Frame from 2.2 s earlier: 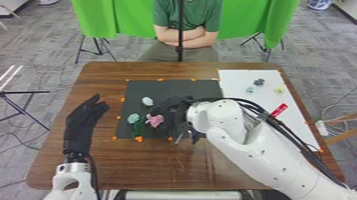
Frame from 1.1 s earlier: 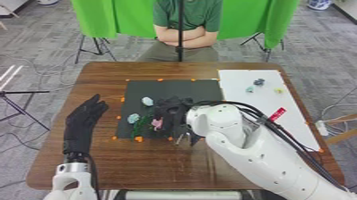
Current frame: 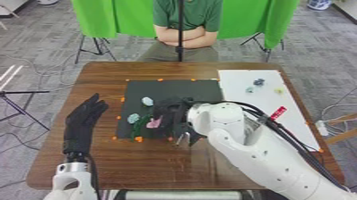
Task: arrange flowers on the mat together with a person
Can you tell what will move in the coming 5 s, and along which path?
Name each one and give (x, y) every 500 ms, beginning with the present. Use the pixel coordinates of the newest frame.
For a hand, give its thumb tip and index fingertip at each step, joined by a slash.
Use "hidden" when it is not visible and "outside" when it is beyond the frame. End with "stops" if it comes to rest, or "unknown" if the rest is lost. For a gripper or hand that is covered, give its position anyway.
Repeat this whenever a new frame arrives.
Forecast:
pink flower: (156, 122) (155, 109) hidden (162, 113) stops
small light blue flower: (250, 89) (250, 89) (250, 89) (250, 89) hidden (250, 89) (250, 89) (229, 83) (202, 86) hidden (178, 120)
right robot hand: (160, 127)/(155, 118) (159, 114)/(153, 106) (162, 114)/(154, 109) (169, 100)/(163, 91) (221, 74)/(209, 60) (270, 98)/(264, 102) (268, 98)/(262, 101) (268, 98)/(261, 102) stops
human hand on the left: outside outside outside outside (173, 38)/(177, 43) (156, 65)/(160, 70) (224, 81)/(230, 81) (229, 81)/(234, 81) (193, 97)/(197, 99) (170, 93)/(173, 97) (171, 46)/(174, 50)

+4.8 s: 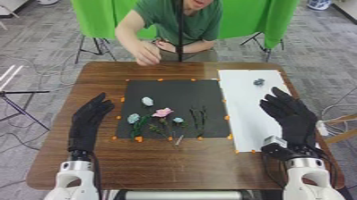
yellow flower: hidden hidden (278, 91) (278, 91) hidden hidden (239, 67) (218, 81) (197, 97) (197, 101) (198, 105)
right robot hand: (267, 99)/(260, 103) (268, 102)/(263, 103) (263, 85)/(267, 76) (274, 81)/(279, 71) (277, 90)/(280, 83) (279, 95)/(278, 90) (257, 81)/(255, 75) (221, 84)/(218, 78) (200, 99)/(196, 93) (200, 103)/(195, 98) (199, 104)/(196, 98)
human hand on the left: (158, 57)/(160, 59) (190, 30)/(194, 35) outside outside outside outside outside outside outside outside outside

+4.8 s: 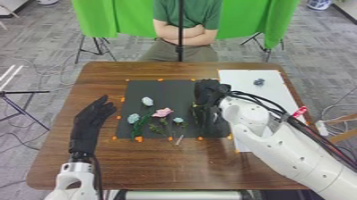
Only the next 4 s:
dark blue flower: (259, 82) (259, 82) (259, 82) (259, 82) (259, 82) (258, 82) (239, 89) (214, 108) (210, 117)
left robot hand: (113, 104)/(117, 108) (113, 104)/(117, 108) (113, 104)/(117, 108) (114, 104)/(118, 108) (117, 104)/(120, 108) (120, 103)/(124, 107) stops
right robot hand: (200, 106)/(196, 101) (197, 102)/(195, 95) (201, 87)/(201, 77) (233, 45)/(229, 37) (249, 94)/(243, 96) (248, 95)/(242, 98) (245, 97)/(237, 101) stops
human hand on the left: outside outside outside (200, 26)/(204, 31) (213, 39)/(218, 42) (255, 76)/(263, 73) (239, 86)/(244, 86) (218, 100)/(220, 103) (220, 102)/(219, 107)

